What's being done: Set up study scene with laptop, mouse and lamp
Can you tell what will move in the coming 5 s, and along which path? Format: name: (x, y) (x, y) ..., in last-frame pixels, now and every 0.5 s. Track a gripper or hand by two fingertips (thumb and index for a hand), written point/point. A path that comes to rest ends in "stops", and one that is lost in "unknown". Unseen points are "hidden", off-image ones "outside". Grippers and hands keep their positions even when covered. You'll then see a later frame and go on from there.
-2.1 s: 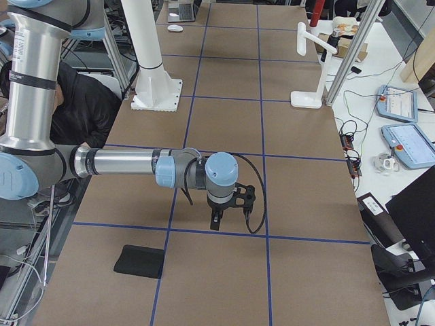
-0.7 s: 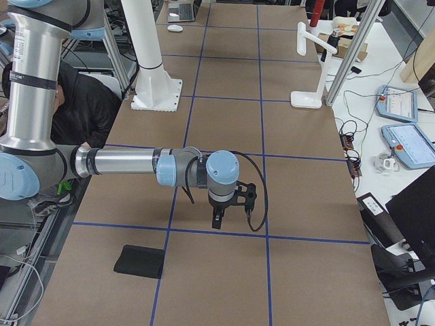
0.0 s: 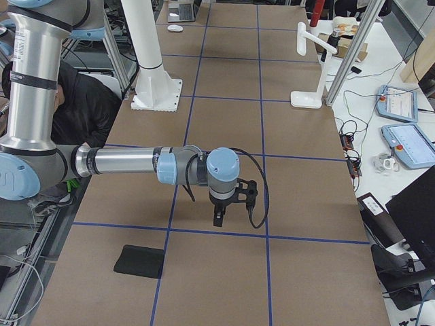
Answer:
robot's right gripper: (224, 195)/(221, 219) (230, 191)/(228, 214) (227, 186)/(224, 210) (229, 182)/(226, 205) (230, 181)/(227, 205) (234, 179)/(231, 203) (237, 176)/(235, 200) stops

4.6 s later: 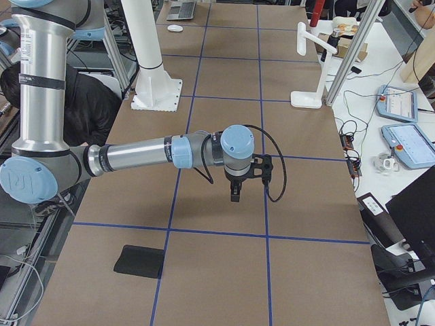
grey open laptop: (183, 7) (188, 5) (193, 2) (199, 2) (208, 9) (218, 17) (223, 26) (222, 37) (221, 48) (222, 57) (225, 61)
robot's left gripper: outside outside outside outside outside outside outside (239, 8)/(239, 9) (241, 20)/(241, 21) (242, 28)/(243, 28) (244, 34)/(245, 34)
robot's right gripper: (237, 173)/(236, 196) (237, 173)/(235, 197) (233, 177)/(231, 200) (231, 179)/(228, 203) (229, 181)/(226, 205) (228, 182)/(225, 206) (228, 183)/(223, 206) stops

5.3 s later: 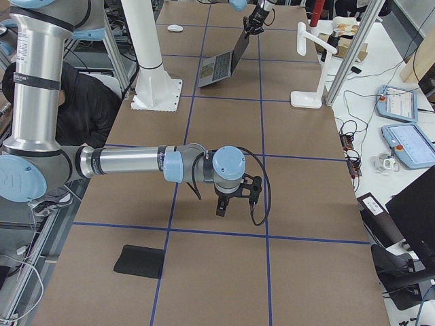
grey open laptop: (226, 64) (229, 67) (232, 69) (235, 71) (236, 72) (237, 72) stops
robot's left gripper: (246, 37)/(247, 37) (251, 42)/(252, 43) (255, 46)/(255, 47) (257, 49)/(258, 49) (259, 49)/(260, 49) (260, 50)/(261, 51) (261, 51)/(261, 51) (260, 51)/(263, 52) (256, 47)/(269, 51) (263, 39)/(278, 42) (264, 26)/(278, 30)

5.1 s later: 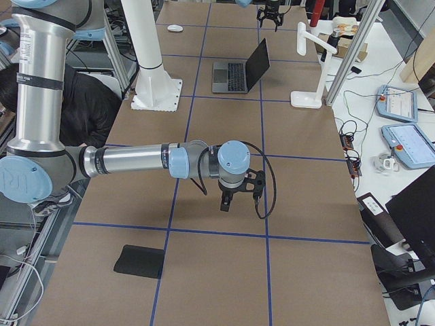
robot's left gripper: (262, 25)/(276, 29) (257, 20)/(267, 26) (257, 16)/(262, 24) (258, 12)/(260, 20) (257, 11)/(258, 19) (256, 10)/(256, 18) stops
robot's right gripper: (231, 182)/(226, 205) (228, 184)/(223, 206) (223, 192)/(217, 215) (205, 208)/(204, 232) (185, 225)/(188, 249) (174, 233)/(180, 256) (168, 238)/(175, 260) (161, 242)/(168, 264) (154, 245)/(161, 267) stops

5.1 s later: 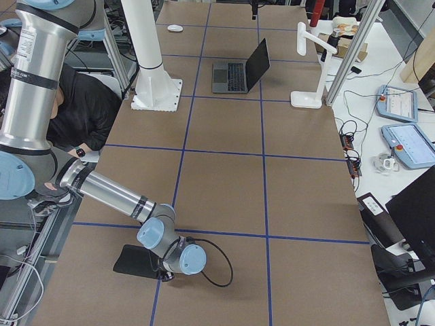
black mouse pad: (140, 261) (140, 261) (139, 260) (141, 254) (153, 231) (172, 207) (188, 179) (203, 150) (217, 127) (223, 122) (226, 118)
human hand on the left: (58, 182)/(56, 190) (58, 182)/(55, 190) (58, 182)/(55, 190) (57, 182)/(55, 190) (58, 182)/(55, 190) (70, 179)/(67, 186) (67, 178)/(66, 186) (64, 176)/(64, 186) stops
robot's left gripper: (254, 8)/(255, 16) (254, 8)/(255, 16) (254, 8)/(254, 16) (254, 8)/(254, 16) (252, 7)/(252, 16) (249, 7)/(249, 16) (247, 7)/(247, 16) (246, 8)/(246, 16) (242, 8)/(242, 17) (241, 11)/(240, 19) (240, 12)/(240, 20)
robot's right gripper: (151, 247)/(158, 269) (150, 251)/(155, 268) (152, 256)/(153, 260) (156, 250)/(156, 250) (165, 217)/(165, 217) (182, 192)/(182, 192) (207, 165)/(207, 165) (218, 132)/(218, 132) (220, 113)/(220, 113) (226, 110)/(226, 110) (231, 104)/(231, 104)

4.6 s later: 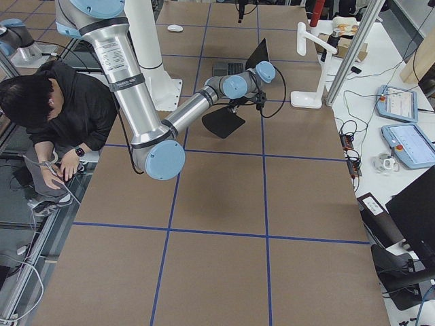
black mouse pad: (224, 122) (226, 118) (229, 114) (231, 111) (232, 111) (231, 110) (230, 110) stops
robot's right gripper: (226, 110)/(226, 110) (231, 103)/(231, 103) (234, 99)/(234, 99) (236, 97)/(236, 97) (241, 99)/(241, 99) (241, 99)/(241, 99) (239, 99)/(239, 99) (240, 101)/(240, 101) (240, 100)/(240, 100) (242, 91)/(240, 102) (246, 89)/(244, 102)

